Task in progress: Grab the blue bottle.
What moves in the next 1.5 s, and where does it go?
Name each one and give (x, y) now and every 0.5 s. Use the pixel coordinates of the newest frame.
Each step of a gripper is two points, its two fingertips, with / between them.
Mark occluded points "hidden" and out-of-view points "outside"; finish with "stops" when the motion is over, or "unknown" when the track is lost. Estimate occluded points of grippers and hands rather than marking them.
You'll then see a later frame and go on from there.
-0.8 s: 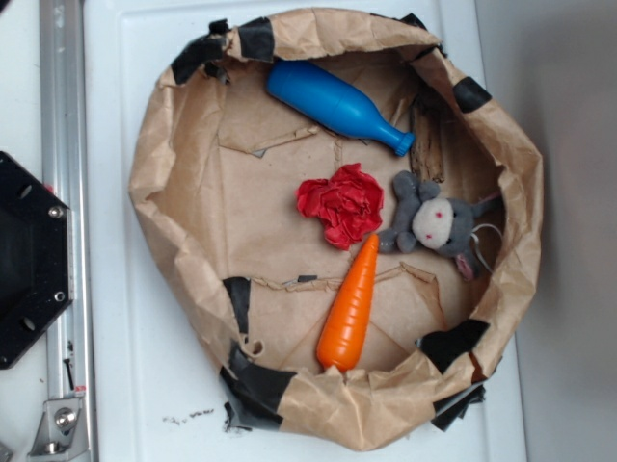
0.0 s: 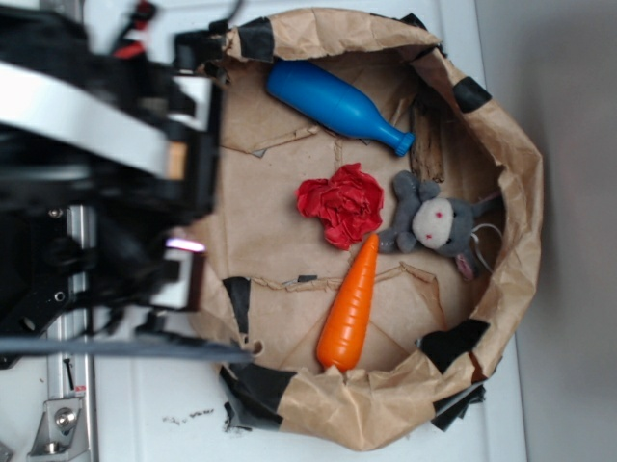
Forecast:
blue plastic bottle: (335, 104) (337, 102) (349, 92) (360, 106)
red crumpled paper: (342, 204) (342, 204) (351, 202) (368, 204)
black robot gripper: (201, 102)/(185, 275) (314, 102)/(281, 227) (370, 88)/(337, 180) (400, 77)/(372, 156)

